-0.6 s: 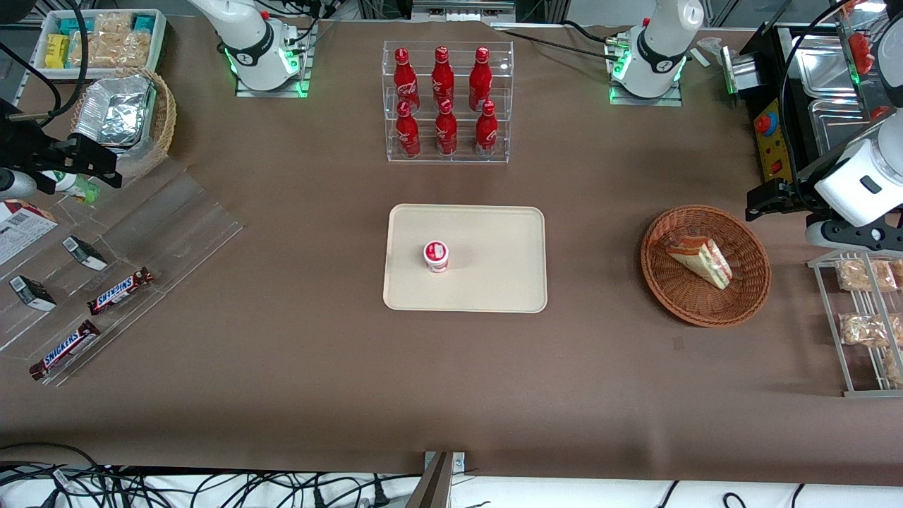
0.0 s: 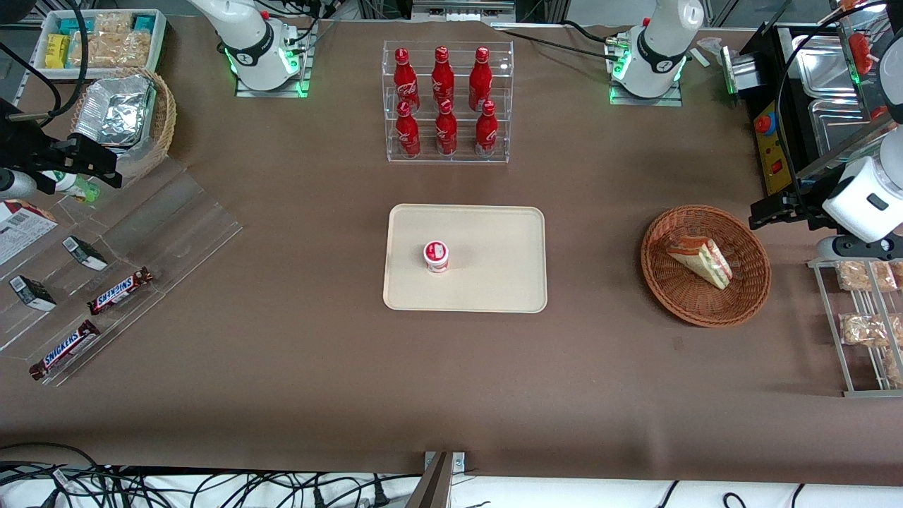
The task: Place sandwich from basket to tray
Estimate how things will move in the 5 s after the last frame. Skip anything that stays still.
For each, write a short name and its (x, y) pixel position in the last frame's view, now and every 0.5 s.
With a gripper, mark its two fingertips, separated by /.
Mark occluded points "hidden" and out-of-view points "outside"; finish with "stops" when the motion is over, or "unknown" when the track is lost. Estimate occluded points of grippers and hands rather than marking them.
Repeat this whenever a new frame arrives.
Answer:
wrapped triangular sandwich: (703, 261) (703, 261) (703, 261) (703, 261) (703, 261) (703, 261) (703, 261) (710, 261) (734, 249) (723, 236) (641, 228)
gripper: (753, 224)/(807, 225) (748, 248)/(793, 233) (728, 265)/(761, 240) (708, 268)/(733, 242) (698, 265)/(722, 240) (692, 268)/(714, 243) (692, 265)/(703, 253) (702, 260)/(708, 252) (730, 247)/(736, 241) (720, 233)/(728, 228) (634, 211)/(644, 211)

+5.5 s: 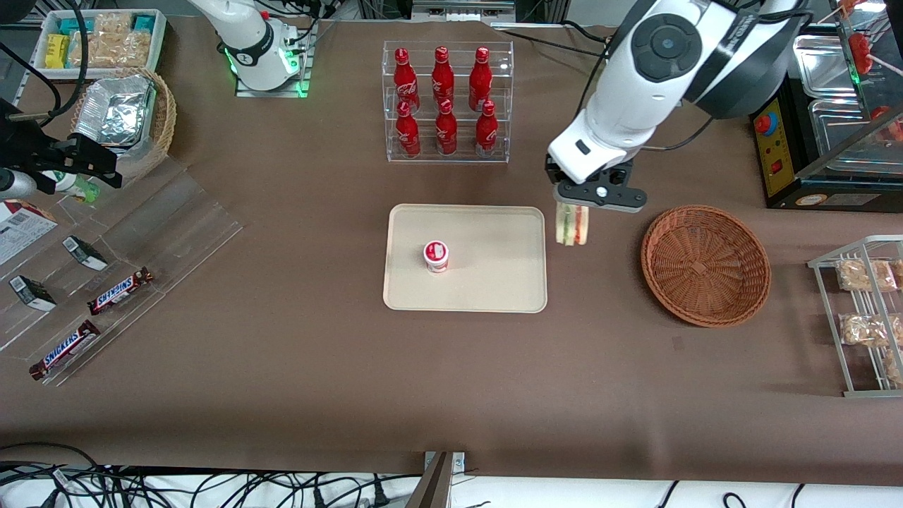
wrapped triangular sandwich: (571, 213) (531, 221) (510, 233) (507, 241) (507, 247) stops
gripper: (568, 191)/(578, 192) (519, 200)/(528, 201) (505, 217)/(513, 218) (503, 236)/(511, 237) (502, 241)/(509, 242) (490, 240)/(518, 241) (492, 253)/(533, 248) (537, 270)/(581, 256) (581, 258)/(627, 243) (652, 238)/(703, 229) (731, 195)/(787, 196)

